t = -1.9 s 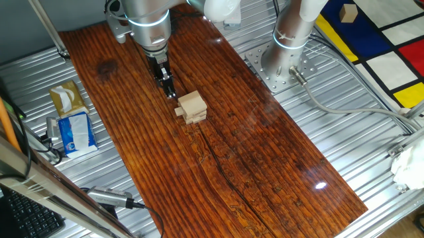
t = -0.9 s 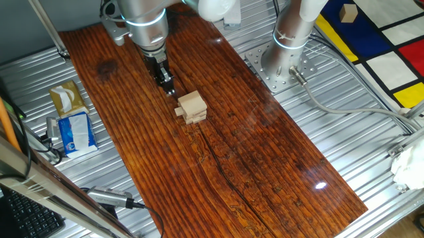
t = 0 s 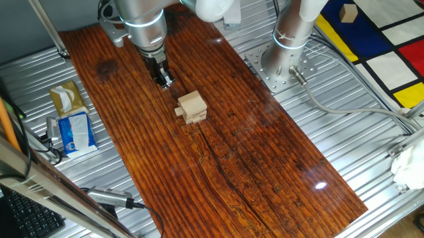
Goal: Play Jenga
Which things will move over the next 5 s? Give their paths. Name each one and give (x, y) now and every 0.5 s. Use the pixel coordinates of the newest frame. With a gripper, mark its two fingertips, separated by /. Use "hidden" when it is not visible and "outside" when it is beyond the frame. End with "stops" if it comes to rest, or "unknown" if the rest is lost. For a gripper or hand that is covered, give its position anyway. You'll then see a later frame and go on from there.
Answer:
black two-finger gripper: (168, 87)/(163, 81) (168, 87)/(163, 81) (168, 88)/(162, 81) (161, 96)/(155, 88) (163, 104)/(157, 96) (164, 110)/(158, 101) (164, 115)/(160, 105) (167, 117)/(162, 107) (169, 120)/(164, 109) (172, 121)/(168, 110) (173, 121)/(168, 110)

